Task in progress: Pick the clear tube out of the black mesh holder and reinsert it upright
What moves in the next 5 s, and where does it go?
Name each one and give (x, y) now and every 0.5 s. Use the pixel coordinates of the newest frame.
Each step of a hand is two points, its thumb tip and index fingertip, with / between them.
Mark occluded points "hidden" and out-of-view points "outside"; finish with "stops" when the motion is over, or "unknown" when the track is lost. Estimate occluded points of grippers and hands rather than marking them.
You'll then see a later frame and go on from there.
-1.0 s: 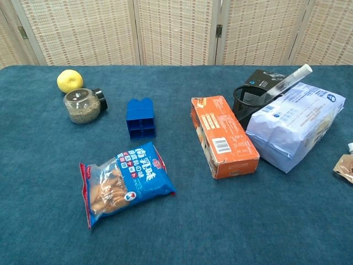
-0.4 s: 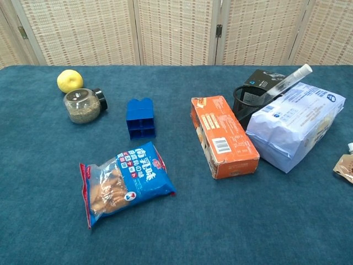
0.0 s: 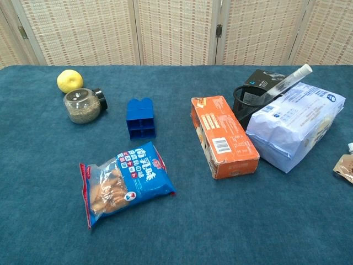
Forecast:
clear tube with white cap: (274, 93) (274, 93) (274, 93) (273, 92) (272, 89) (278, 71) (315, 33) (343, 23) (348, 24) (352, 21) (352, 20)
robot hand with orange fingertips: outside (324, 84)/(312, 62) (290, 93)/(283, 79) (281, 93)/(277, 83) (276, 89)/(274, 82) (284, 69)/(280, 63) (326, 28)/(322, 22) (352, 18)/(349, 10) outside outside outside

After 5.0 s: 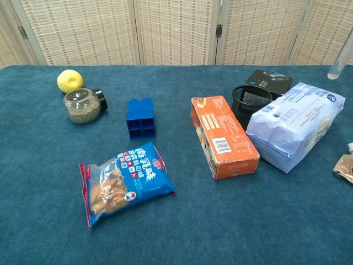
clear tube with white cap: (352, 20) (352, 22) (352, 20) (351, 20) (352, 21) (334, 23) (291, 31) (264, 52) (251, 74) (249, 83) (248, 84)
robot hand with orange fingertips: outside outside outside outside outside outside (288, 20)/(287, 14) (268, 44)/(267, 38) (258, 66)/(257, 53) (294, 62)/(293, 29) (340, 45)/(342, 0)

